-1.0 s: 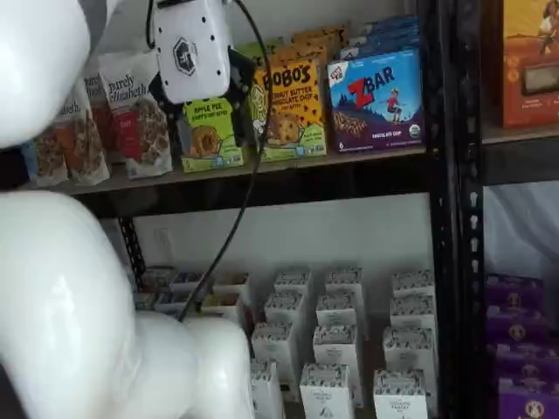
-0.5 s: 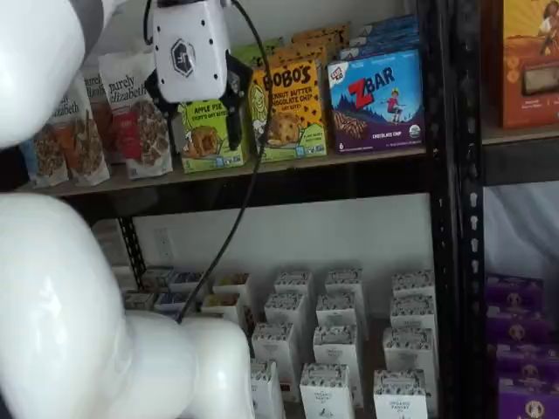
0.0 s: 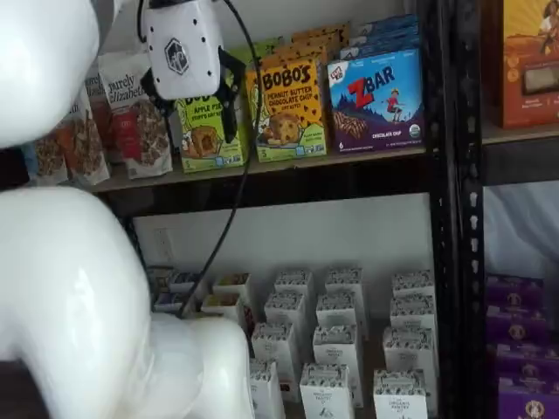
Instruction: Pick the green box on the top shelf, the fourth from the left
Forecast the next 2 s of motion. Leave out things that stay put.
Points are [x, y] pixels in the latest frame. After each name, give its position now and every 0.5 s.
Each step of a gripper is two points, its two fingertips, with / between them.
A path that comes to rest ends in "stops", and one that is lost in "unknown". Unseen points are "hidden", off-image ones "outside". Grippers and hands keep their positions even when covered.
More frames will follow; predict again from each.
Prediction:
black two-finger gripper with white body: [171, 151]/[230, 142] [170, 138]/[224, 129] [170, 127]/[220, 119] [171, 116]/[219, 107] [171, 104]/[217, 95]

